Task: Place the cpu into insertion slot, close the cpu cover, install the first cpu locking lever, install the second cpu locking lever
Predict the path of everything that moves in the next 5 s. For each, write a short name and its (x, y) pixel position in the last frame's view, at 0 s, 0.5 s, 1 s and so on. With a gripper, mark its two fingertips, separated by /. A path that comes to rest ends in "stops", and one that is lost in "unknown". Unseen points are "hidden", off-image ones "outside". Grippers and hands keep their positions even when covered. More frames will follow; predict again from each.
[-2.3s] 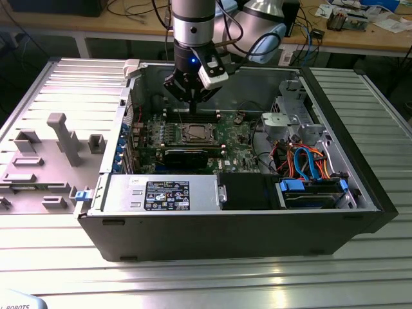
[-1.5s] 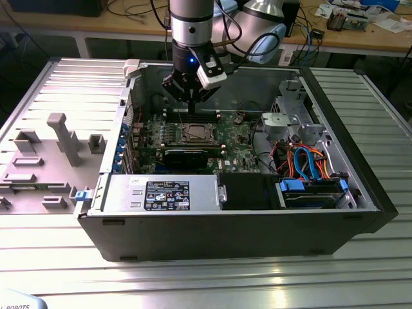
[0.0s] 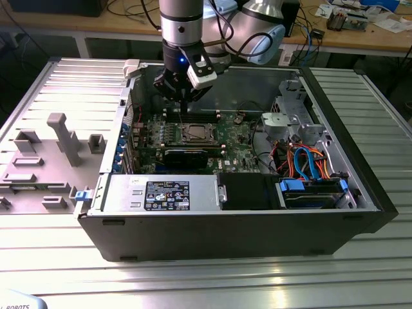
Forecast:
gripper: (184, 114)/(184, 114) (184, 114)/(184, 114) (184, 114)/(183, 114) (184, 114)/(183, 114) (184, 114)/(183, 114) (173, 115)/(173, 115) (173, 114)/(173, 114) (173, 111)/(172, 111) (171, 110)/(170, 110) (172, 109)/(172, 109) (175, 110)/(175, 110)

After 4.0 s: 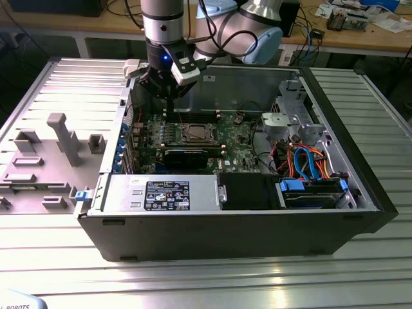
gripper: (171, 110)/(170, 110) (172, 109)/(172, 109) (175, 110)/(175, 110) (176, 110)/(176, 110) (177, 110)/(176, 110) stops

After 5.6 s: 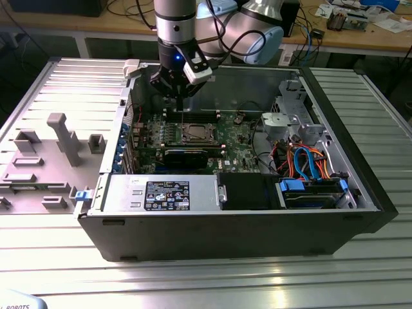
thin metal CPU locking lever: (183, 112) (183, 112) (191, 116) (194, 117) stops

